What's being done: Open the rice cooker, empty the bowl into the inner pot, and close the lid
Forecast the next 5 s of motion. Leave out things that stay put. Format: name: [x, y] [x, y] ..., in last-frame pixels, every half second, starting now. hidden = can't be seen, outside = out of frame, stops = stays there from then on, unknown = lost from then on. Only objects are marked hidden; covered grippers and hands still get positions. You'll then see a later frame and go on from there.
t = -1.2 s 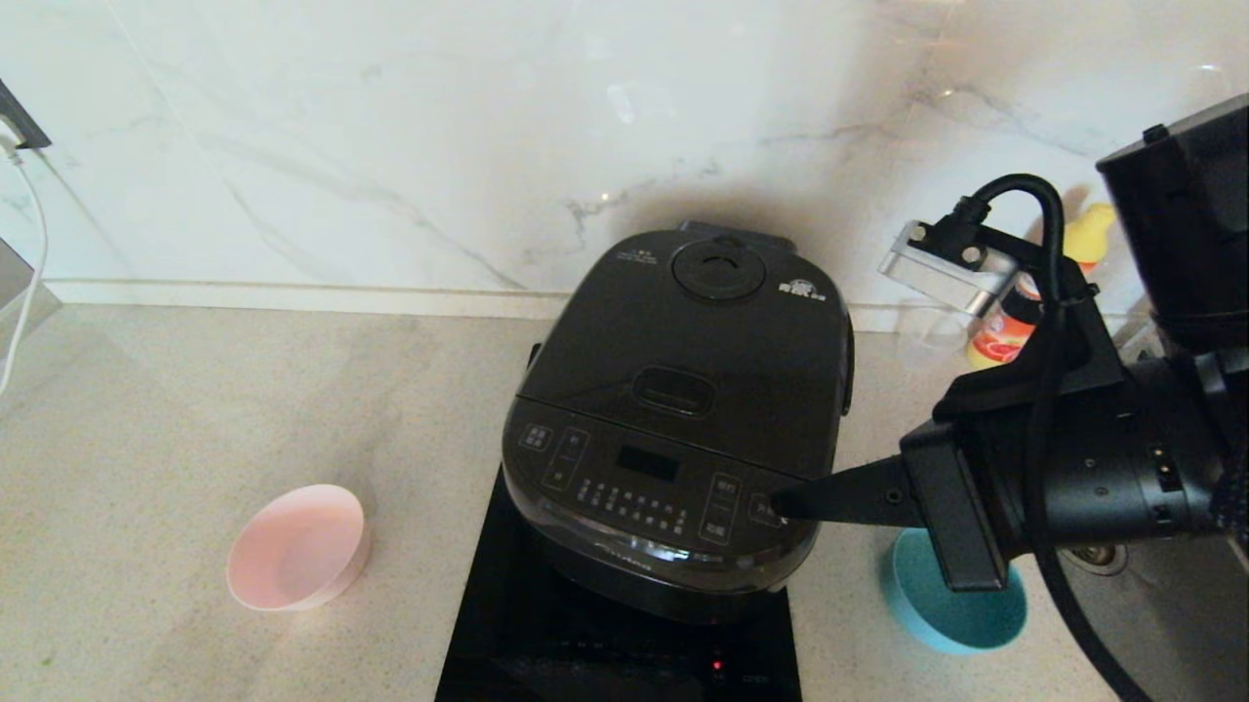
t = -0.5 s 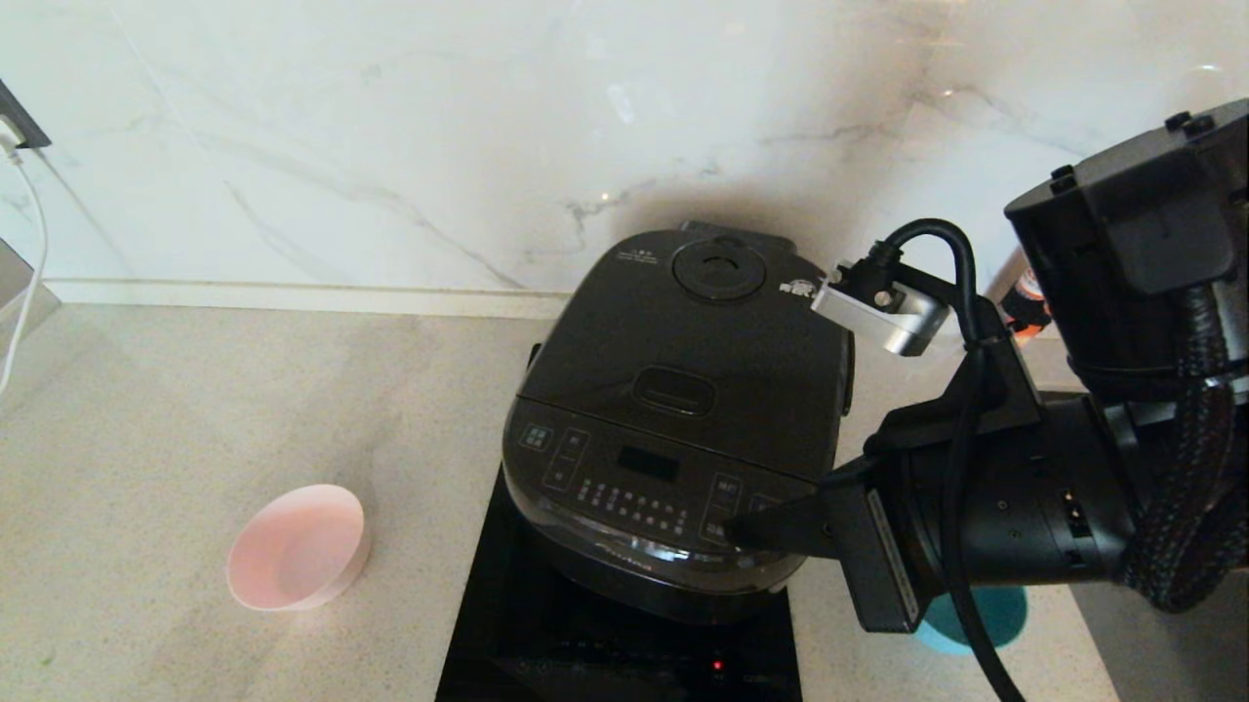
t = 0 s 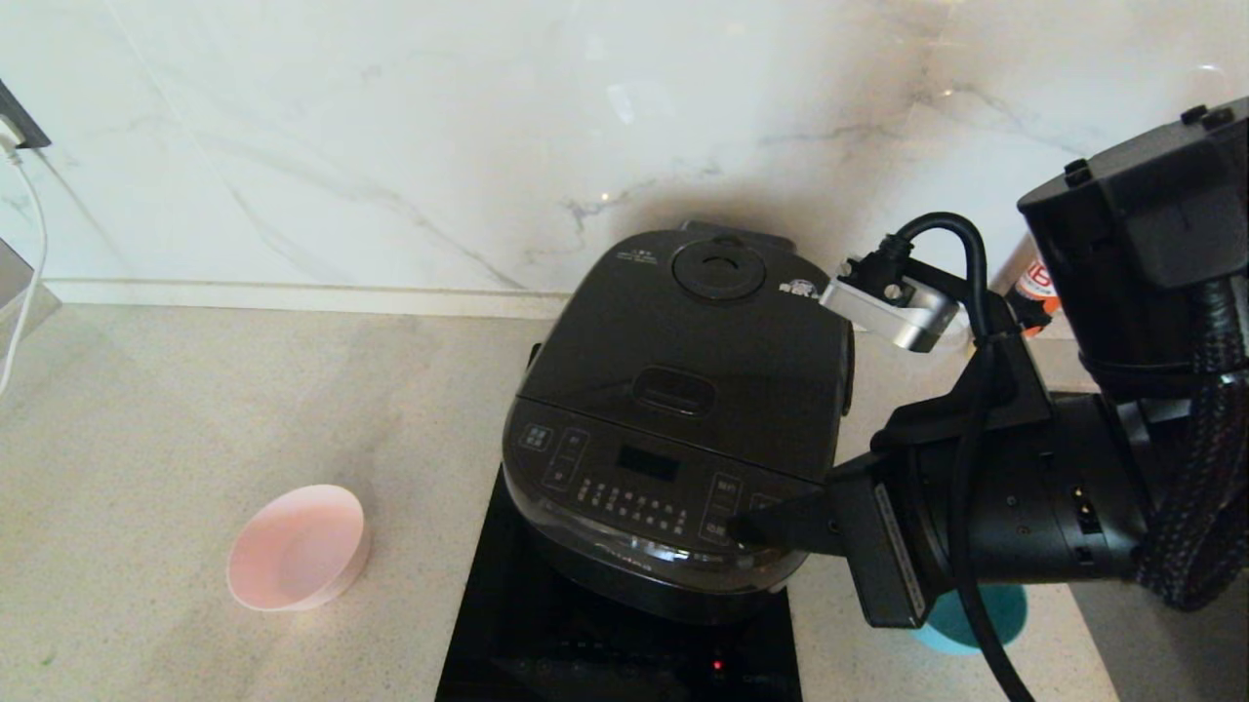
robot's right gripper: [736, 483] [751, 470] [772, 461] [773, 478] [776, 481] [777, 480] [778, 492] [769, 495] stops

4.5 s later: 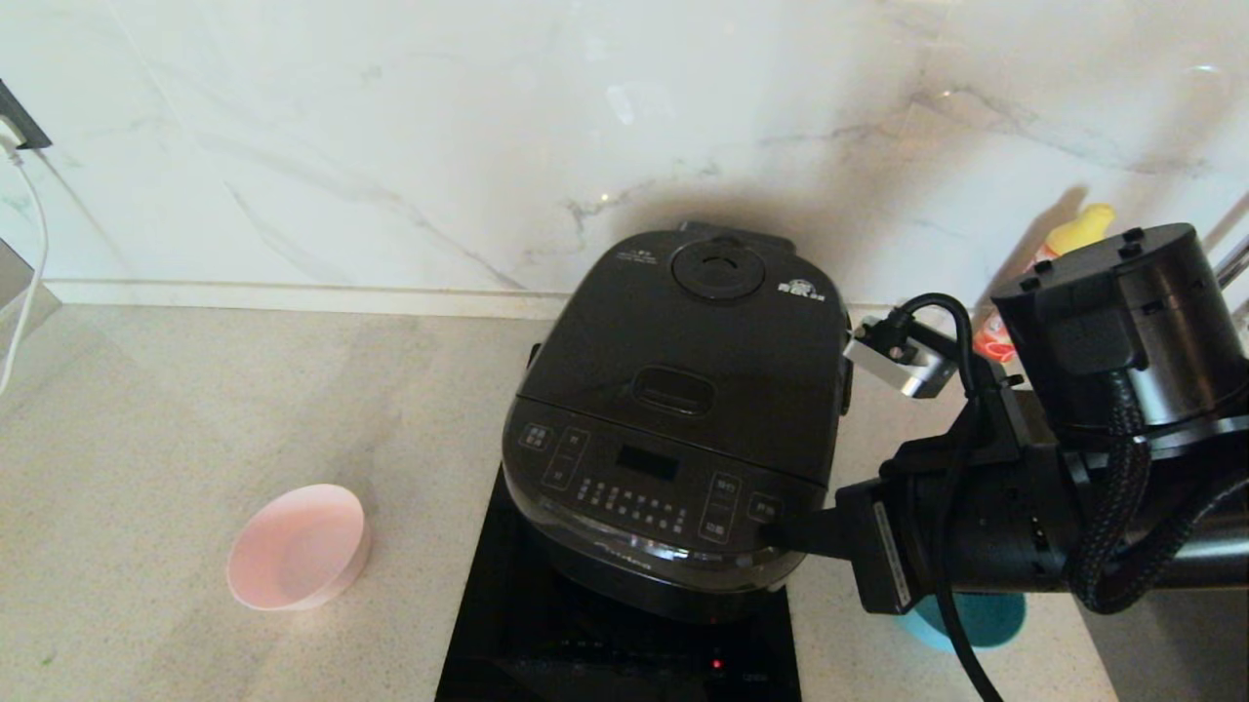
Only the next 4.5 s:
robot's right gripper: [771, 501] [771, 500] [778, 489] [806, 437] [948, 277] outside outside outside outside outside

